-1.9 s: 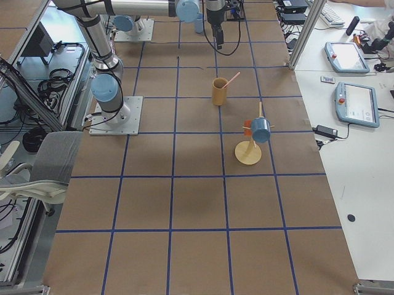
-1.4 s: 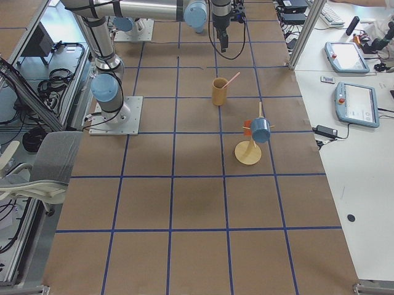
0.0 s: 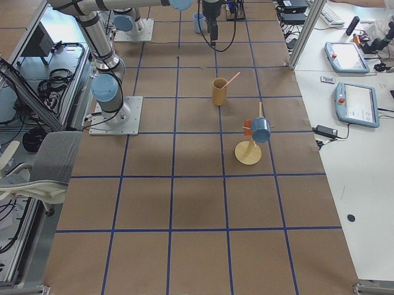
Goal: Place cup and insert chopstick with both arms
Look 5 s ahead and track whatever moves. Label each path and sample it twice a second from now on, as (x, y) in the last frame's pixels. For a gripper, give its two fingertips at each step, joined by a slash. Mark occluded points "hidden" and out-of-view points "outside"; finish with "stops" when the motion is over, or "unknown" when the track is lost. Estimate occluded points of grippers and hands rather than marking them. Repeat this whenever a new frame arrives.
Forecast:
light blue cup: (199, 23) (199, 23) (199, 23) (201, 22) (203, 22) (205, 21) hidden hidden hidden hidden (234, 61)
pink chopstick: (227, 84) (227, 84) (227, 84) (227, 84) (227, 84) (227, 84) (227, 84) (227, 84) (227, 80) (228, 75) (228, 70)
right gripper: (213, 47)/(213, 44) (218, 52)/(218, 48) (222, 57)/(222, 54) (229, 65)/(229, 61) (235, 72)/(235, 69) (241, 79)/(240, 76) (238, 81)/(237, 78) (234, 84)/(234, 80) (235, 78)/(234, 75) (236, 68)/(236, 66) (238, 59)/(238, 57)

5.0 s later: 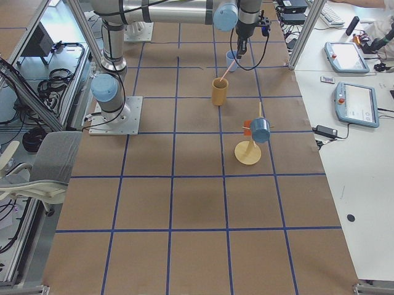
pink chopstick: (228, 69) (233, 56) (238, 42) (238, 42) (237, 46) (236, 49) (238, 51) (241, 53) stops
right gripper: (238, 58)/(238, 57) (241, 45)/(240, 43) (243, 32)/(242, 30) (242, 33)/(241, 31) (240, 37)/(240, 35) (239, 41)/(239, 39) (239, 43)/(239, 40) (240, 45)/(239, 42) (237, 47)/(236, 44) (233, 49)/(232, 46) (228, 50)/(227, 47)

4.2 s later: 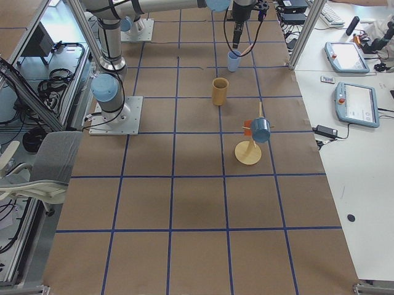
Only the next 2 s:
right gripper: (235, 49)/(235, 45) (231, 50)/(230, 46) (226, 50)/(226, 47) (224, 49)/(224, 45) (222, 47)/(222, 44)

